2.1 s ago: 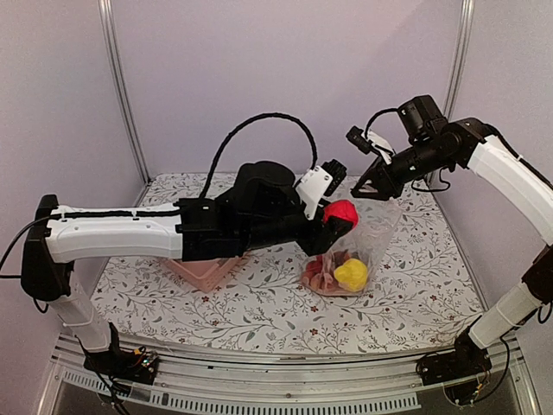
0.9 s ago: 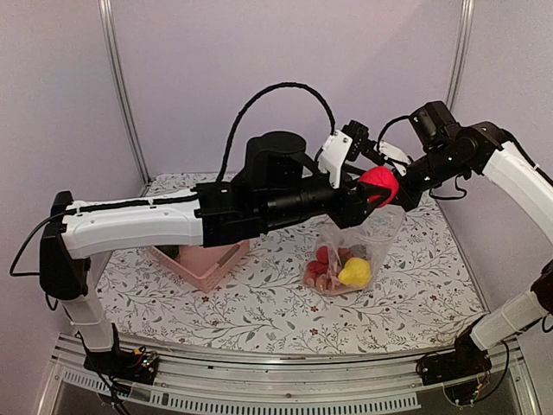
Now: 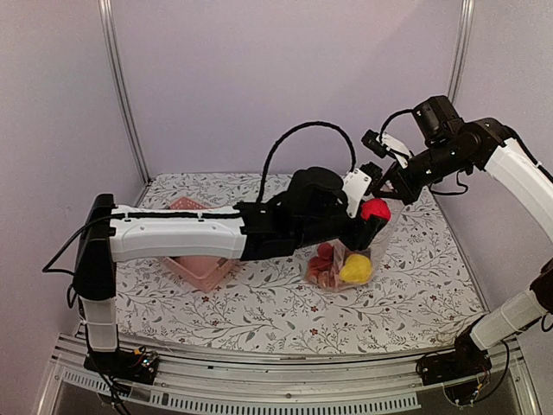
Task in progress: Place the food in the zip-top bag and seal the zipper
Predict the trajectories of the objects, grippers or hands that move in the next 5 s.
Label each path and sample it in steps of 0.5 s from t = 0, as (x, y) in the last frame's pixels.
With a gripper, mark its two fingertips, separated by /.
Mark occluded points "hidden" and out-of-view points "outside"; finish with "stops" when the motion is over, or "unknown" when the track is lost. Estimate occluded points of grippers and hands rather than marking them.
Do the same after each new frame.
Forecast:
clear zip-top bag: (354, 243) (354, 235) (352, 249) (356, 246) (373, 212) (369, 218) (369, 221) stops
red apple: (374, 213) hidden hidden (327, 262) (352, 227) (353, 226) (350, 229) stops
green avocado: hidden hidden hidden hidden (168, 246) (168, 246) (168, 246) (169, 246) (178, 245) (186, 245) (192, 245)
yellow pear: (356, 269) (329, 258) (339, 277) (349, 274) (366, 242) (355, 241) (353, 246) stops
dark purple fruit: (361, 253) (367, 264) (371, 278) (361, 256) (391, 234) (394, 248) (392, 252) stops
red berry bunch: (325, 265) (344, 268) (339, 283) (334, 271) (368, 240) (371, 234) (370, 238) stops
robot's left gripper: (362, 204)/(384, 221) (350, 196)/(378, 230) (347, 208)/(364, 249) (344, 160)/(379, 192) (229, 176)/(262, 186) (160, 221)/(190, 218) (158, 235)/(186, 231) (160, 244)/(188, 243) (185, 237)/(209, 239) (177, 233)/(206, 236) (177, 241)/(204, 242)
robot's right gripper: (374, 194)/(374, 194) (376, 187)/(376, 187) (370, 196)/(370, 196) (368, 194)/(368, 194) (385, 167)/(385, 167) (385, 183)/(385, 183) (386, 186)/(386, 186) (386, 190)/(386, 190) stops

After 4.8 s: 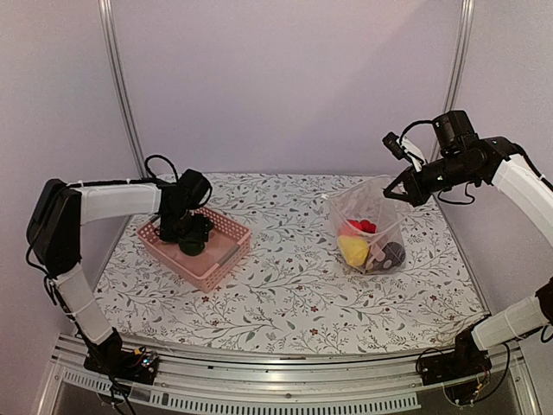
clear zip-top bag: (368, 225) (368, 225) (368, 225) (369, 226) (371, 228) (377, 232) (378, 242) (380, 244) (379, 240) (379, 239) (377, 235)
red apple: (350, 233) (350, 233) (350, 233) (350, 233) (350, 238) (362, 243) (362, 246) hidden hidden hidden (363, 245)
green avocado: (192, 245) (194, 244) (251, 208) (329, 184) (370, 198) hidden (351, 237) hidden hidden hidden (353, 235)
yellow pear: (353, 250) (353, 250) (353, 250) (353, 252) (352, 254) (357, 257) (358, 265) (359, 268) (360, 265) stops
dark purple fruit: (392, 254) (392, 254) (392, 254) (392, 255) (392, 263) (401, 275) (403, 277) (403, 277) (399, 279) stops
red berry bunch: (370, 241) (370, 241) (370, 241) (370, 242) (373, 251) (383, 260) (384, 263) (385, 264) (382, 265) (381, 265) (381, 261)
robot's left gripper: (174, 236)/(202, 237) (182, 244)/(205, 245) (214, 213)/(239, 215) (317, 180)/(339, 191) (360, 196)/(382, 210) (345, 188)/(378, 213) (353, 207)/(364, 243) (360, 233)/(362, 249) (358, 229)/(358, 229) (358, 224)/(358, 224) (321, 200)/(336, 231)
robot's right gripper: (385, 194)/(385, 194) (385, 194)/(385, 194) (385, 195)/(385, 195) (384, 198)/(384, 198) (387, 194)/(387, 194) (388, 190)/(388, 190) (385, 202)/(385, 202) (385, 206)/(385, 206) (390, 199)/(394, 195) (398, 193)/(398, 193) (399, 192)/(399, 192)

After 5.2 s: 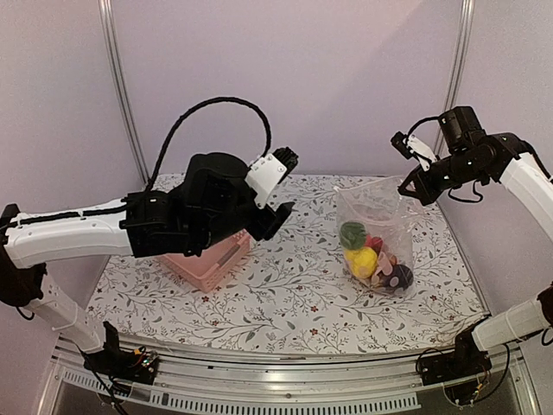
green avocado: (353, 235) (360, 245) (360, 247) (360, 249) stops
green cucumber: hidden (187, 232) (187, 232) (187, 232) (186, 235) (183, 237) (180, 240) (228, 205) (296, 167) (365, 180) (389, 205)
red-orange mango: hidden (184, 221) (184, 221) (184, 221) (183, 223) (181, 225) (181, 226) (181, 229) (181, 232) (181, 234) hidden
yellow pear: (361, 261) (372, 264) stops
dark purple fruit: (399, 277) (404, 263) stops
robot's left gripper: (266, 181)/(292, 205) (176, 183)/(203, 187) (169, 211)/(193, 212) (195, 213)/(209, 218) (203, 225)/(213, 234) (203, 224)/(213, 236) (200, 230)/(204, 235) (227, 179)/(233, 183) (292, 133)/(298, 138) (373, 169)/(376, 175) (392, 187)/(397, 193)
robot's right gripper: (400, 191)/(400, 191) (400, 190)/(400, 190) (401, 194)/(401, 194) (400, 197)/(400, 197) stops

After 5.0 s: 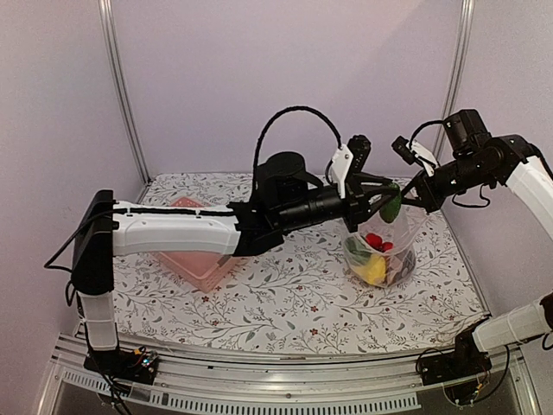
green cucumber: (391, 203) (373, 238) hidden hidden hidden hidden (369, 242) (367, 240) stops
dark purple fruit: (402, 264) (402, 264) (402, 264) (402, 264) (399, 268) (395, 271) (393, 273) (392, 270) (388, 258) stops
red berry bunch: (381, 252) (381, 253) (381, 253) (381, 254) (377, 261) (372, 268) (364, 274) (361, 276) (356, 274) stops
robot's left gripper: (391, 184)/(396, 191) (386, 199)/(399, 216) (401, 190)/(414, 220) (388, 238)/(393, 268) (379, 248)/(379, 248) (373, 226)/(373, 226) (373, 220)/(373, 224) (324, 177)/(344, 209) (183, 190)/(215, 201) (175, 222)/(193, 229) (179, 219)/(196, 231)
robot's right gripper: (398, 199)/(398, 199) (400, 198)/(400, 198) (400, 198)/(400, 198) (402, 201)/(402, 201) (397, 205)/(398, 204) (396, 204)/(402, 196) (405, 192)/(405, 192) (402, 186)/(402, 186) (402, 184)/(402, 184) (404, 190)/(404, 190) (404, 191)/(404, 191)

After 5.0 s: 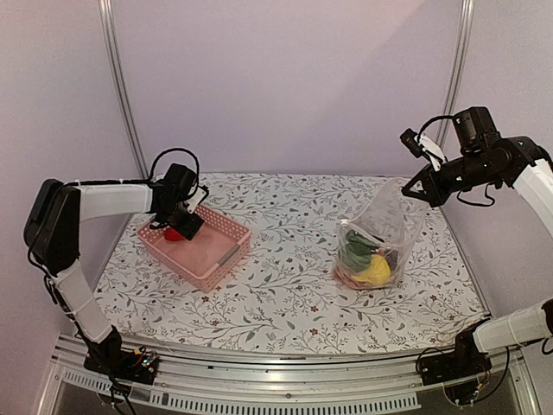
red-orange mango: (181, 232) (181, 232) (180, 229) (177, 219) (229, 196) (314, 168) (382, 184) (399, 233) (396, 253) (394, 266) (394, 266)
robot's left gripper: (179, 219)/(196, 231) (187, 220)/(199, 231) (189, 223)/(197, 230) (188, 205)/(194, 210) (239, 178)/(245, 183) (321, 146)/(326, 152) (386, 162)/(389, 169) (404, 195)/(411, 215) (373, 171)/(388, 205) (325, 242)/(338, 272) (335, 224)/(346, 243)

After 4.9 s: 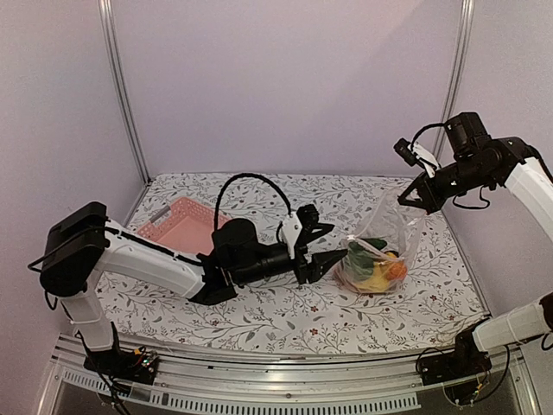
clear zip-top bag: (378, 245) (379, 240) (365, 244) (351, 249) (338, 253) (334, 251) (334, 252) (333, 255) (327, 261) stops
red apple: hidden hidden hidden hidden (304, 280) (301, 280) (300, 281) (297, 284) (290, 293) (288, 294) (284, 292)
green avocado: (359, 262) (358, 259) (345, 259) (332, 260) (320, 260) (314, 261) (313, 262) (310, 264) (304, 271) (302, 272) (296, 271)
green cucumber: (367, 246) (365, 245) (348, 245) (331, 245) (315, 245) (314, 246) (314, 247) (314, 249) (308, 256) stops
red-orange mango: (394, 267) (393, 263) (379, 262) (364, 261) (350, 260) (348, 261) (347, 262) (346, 264) (339, 271) (337, 272) (334, 274)
yellow pear: (372, 277) (372, 274) (359, 276) (347, 278) (335, 279) (331, 280) (330, 281) (328, 283) (323, 290) (321, 291) (315, 291)
red berry bunch: (356, 280) (355, 278) (341, 284) (328, 290) (315, 295) (312, 295) (311, 296) (309, 297) (302, 306) (300, 308) (297, 306)
robot's left gripper: (332, 227)/(346, 251) (348, 225)/(350, 230) (338, 209)/(338, 209) (331, 207)/(331, 207) (318, 210)/(322, 214) (305, 213)/(312, 220) (311, 219)/(314, 222) (310, 223)/(310, 223) (306, 230)/(306, 230) (303, 231)/(303, 231) (297, 224)/(297, 224)
robot's right gripper: (400, 201)/(400, 201) (396, 194)/(396, 194) (393, 173)/(398, 166) (364, 220)/(364, 205) (335, 222)/(335, 222) (325, 228)/(325, 228) (325, 228)/(325, 228) (321, 207)/(319, 193) (303, 231)/(298, 213) (297, 224)/(296, 220) (294, 221)/(293, 218)

